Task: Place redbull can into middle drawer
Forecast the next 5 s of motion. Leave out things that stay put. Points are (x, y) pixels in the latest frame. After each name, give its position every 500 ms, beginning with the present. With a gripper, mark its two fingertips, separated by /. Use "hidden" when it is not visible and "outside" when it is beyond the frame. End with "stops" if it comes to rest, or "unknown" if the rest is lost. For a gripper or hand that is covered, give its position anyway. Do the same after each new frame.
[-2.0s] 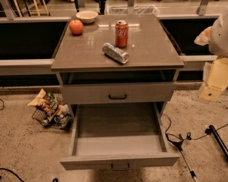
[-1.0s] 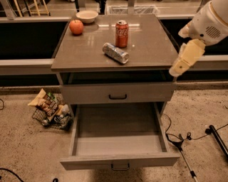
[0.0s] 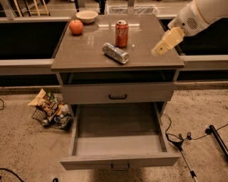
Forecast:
silver Red Bull can: (115, 53) (115, 53) (115, 53) (115, 53) (115, 53) (115, 53) (115, 53) (115, 53) (120, 50) (121, 49) (121, 45)
robot gripper: (153, 54)/(168, 27) (140, 46)/(156, 23) (126, 45)/(144, 23) (121, 46)/(139, 24) (113, 46)/(132, 24) (106, 52)/(125, 30) (105, 57)/(124, 36) (109, 58)/(124, 39) (117, 56)/(124, 47) (117, 55)/(124, 46) (117, 52)/(124, 42)

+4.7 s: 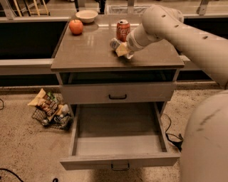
silver Red Bull can: (122, 49) (121, 43) (119, 44) (115, 49) (112, 54) (108, 63) (109, 73) (114, 84) (118, 91) (120, 96) (122, 100)
robot gripper: (118, 55)/(124, 45) (117, 50)/(125, 40) (115, 51)/(123, 42) (113, 57)/(121, 47) (110, 62)/(118, 52) (107, 72)/(115, 61) (108, 82)/(116, 70) (114, 92)/(120, 81) (118, 100)/(124, 88) (121, 104)/(126, 93) (123, 108)/(128, 97)

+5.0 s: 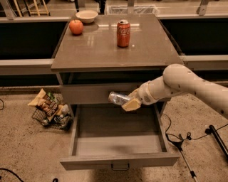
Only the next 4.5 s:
silver Red Bull can: (122, 100) (129, 109) (133, 117) (133, 121) (131, 123) (127, 126) (125, 127) (125, 127) (128, 129) (130, 132)
robot gripper: (123, 108)/(128, 97) (130, 117)/(135, 107) (133, 125)/(138, 114) (134, 129)/(139, 119) (131, 130)/(136, 121) (127, 132)/(132, 124) (126, 133)/(131, 125) (125, 133)/(130, 125) (127, 134)/(135, 122) (128, 136)/(140, 119)

